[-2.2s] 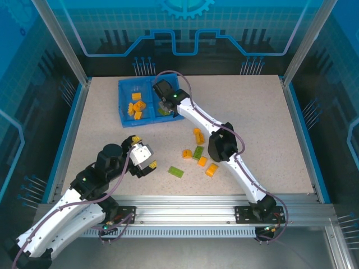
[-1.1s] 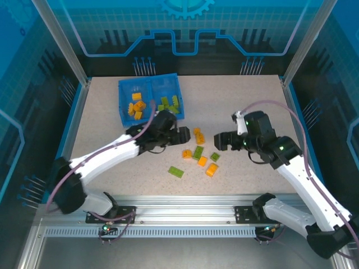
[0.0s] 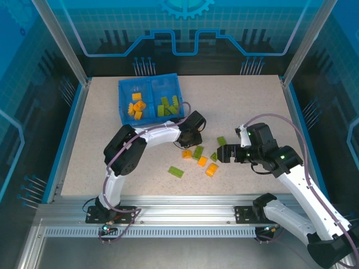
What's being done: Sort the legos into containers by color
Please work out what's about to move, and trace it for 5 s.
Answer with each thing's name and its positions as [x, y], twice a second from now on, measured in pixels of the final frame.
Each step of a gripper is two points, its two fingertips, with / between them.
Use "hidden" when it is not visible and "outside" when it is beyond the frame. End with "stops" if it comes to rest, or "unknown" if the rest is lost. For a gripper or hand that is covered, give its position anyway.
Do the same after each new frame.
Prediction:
green rectangular lego brick: [222, 142] [222, 142] [222, 142] [222, 142] [222, 142] [223, 143] [223, 143] hidden [170, 93] stops
robot's left gripper: [192, 144]/[197, 142] [154, 102]/[159, 99] [135, 111]/[139, 108] [136, 107]/[143, 102] [152, 110]/[162, 111] [164, 165]/[167, 188] [161, 165]/[163, 190] [150, 153]/[158, 177] [142, 149]/[153, 172] stops
robot's right gripper: [219, 152]/[238, 152] [219, 151]/[238, 150] [220, 150]/[239, 150] [221, 151]/[239, 151] [218, 147]/[238, 147] [216, 145]/[232, 142] [220, 145]/[225, 144] [201, 125]/[206, 123] [169, 95]/[174, 93] [164, 87]/[170, 85] [160, 79]/[171, 74]

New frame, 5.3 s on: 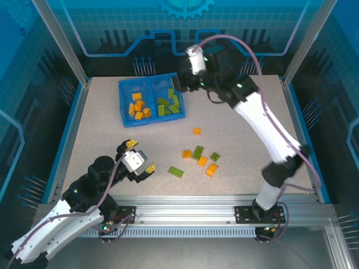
orange lego brick: [187, 154] [187, 154] [187, 154] [186, 155] hidden hidden hidden [139, 94] [140, 97] stops
robot's left gripper: [138, 144]/[153, 163] [154, 146]/[173, 146] [173, 155]/[190, 149] [179, 157]/[190, 154] [176, 158]/[183, 155] [152, 131]/[158, 128] [125, 94]/[129, 91] [132, 87]/[140, 81] [145, 102]/[155, 100] [144, 153]/[152, 172] [149, 169]/[151, 193]
robot's right gripper: [175, 79]/[190, 72] [217, 136]/[237, 133] [219, 149]/[238, 149] [219, 151]/[239, 151] [217, 153]/[236, 153] [209, 157]/[226, 155] [211, 156]/[229, 154] [215, 155]/[233, 154] [202, 160]/[220, 155] [182, 178]/[194, 164] [176, 177]/[182, 168]

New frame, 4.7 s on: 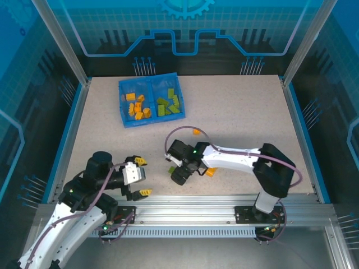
green rectangular lego brick: [176, 172] hidden hidden hidden [163, 101] stops
robot's left gripper: [147, 165]/[151, 189] [150, 169]/[151, 193] [147, 156]/[154, 180] [132, 136]/[151, 149] [113, 133]/[134, 136] [115, 135]/[136, 137] [139, 137]/[158, 137] [180, 133]/[199, 132] [189, 133]/[200, 133] [192, 132]/[197, 132] [152, 93]/[157, 91]
robot's right gripper: [178, 178]/[188, 164] [176, 176]/[179, 171] [178, 160]/[181, 156] [171, 98]/[176, 96] [162, 97]/[168, 95] [162, 91]/[172, 88] [200, 114]/[215, 111] [212, 157]/[229, 159] [217, 164]/[234, 168] stops

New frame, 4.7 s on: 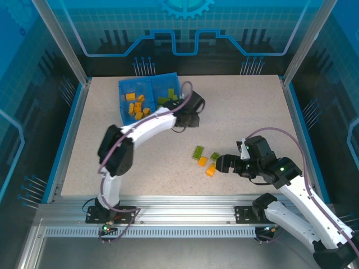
green rectangular lego brick: [198, 152] [198, 152] [198, 152] [198, 152] [198, 152] [198, 152] hidden hidden hidden [170, 96] [170, 96]
robot's left gripper: [187, 121]/[192, 121] [138, 92]/[143, 90] [134, 92]/[142, 89] [141, 96]/[149, 93] [166, 147]/[175, 157] [162, 157]/[169, 179] [158, 156]/[164, 180] [140, 147]/[153, 168] [136, 145]/[151, 164] [136, 143]/[152, 161] [151, 137]/[171, 144]
robot's right gripper: [217, 164]/[235, 169] [217, 164]/[234, 168] [219, 162]/[236, 167] [217, 161]/[234, 165] [197, 151]/[213, 153] [192, 150]/[205, 151] [193, 148]/[199, 148] [172, 106]/[178, 104] [165, 90]/[171, 88] [162, 87]/[173, 82] [203, 108]/[221, 104]

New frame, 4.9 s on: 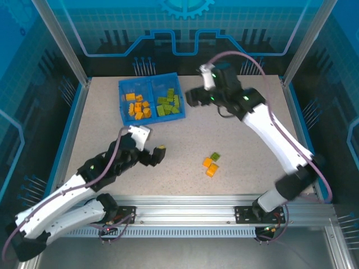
orange rectangular lego brick: [211, 170] hidden hidden hidden hidden hidden hidden [143, 98] stops
robot's left gripper: [143, 137]/[163, 147] [185, 159]/[204, 164] [202, 168]/[216, 173] [208, 171]/[214, 174] [203, 154]/[209, 156] [139, 105]/[145, 103] [136, 92]/[142, 88] [137, 98]/[145, 93] [148, 123]/[159, 132] [154, 154]/[161, 177] [155, 158]/[160, 182]
robot's right gripper: [189, 94]/[206, 89] [236, 146]/[257, 152] [245, 154]/[264, 164] [244, 155]/[263, 165] [233, 150]/[250, 158] [228, 147]/[244, 154] [231, 147]/[247, 153] [231, 146]/[247, 153] [214, 151]/[232, 159] [209, 151]/[221, 157] [213, 151]/[218, 154]

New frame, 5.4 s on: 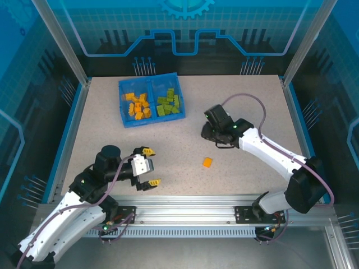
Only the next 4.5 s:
small orange square lego: [208, 162] [208, 162] [208, 162] [208, 162] [208, 162] hidden hidden hidden [211, 109] [207, 91]
robot's left gripper: [155, 155]/[160, 179] [146, 145]/[157, 166] [144, 144]/[156, 164] [141, 137]/[156, 149] [182, 149]/[199, 156] [196, 163]/[211, 169] [201, 165]/[208, 168] [202, 161]/[207, 163] [160, 116]/[165, 115] [154, 123]/[167, 122]
robot's right gripper: [206, 132]/[212, 134] [168, 94]/[175, 93] [156, 84]/[168, 81] [163, 75]/[180, 71] [227, 122]/[247, 128] [242, 148]/[259, 160] [241, 150]/[258, 162] [238, 154]/[255, 164] [234, 155]/[251, 165] [226, 143]/[245, 150]

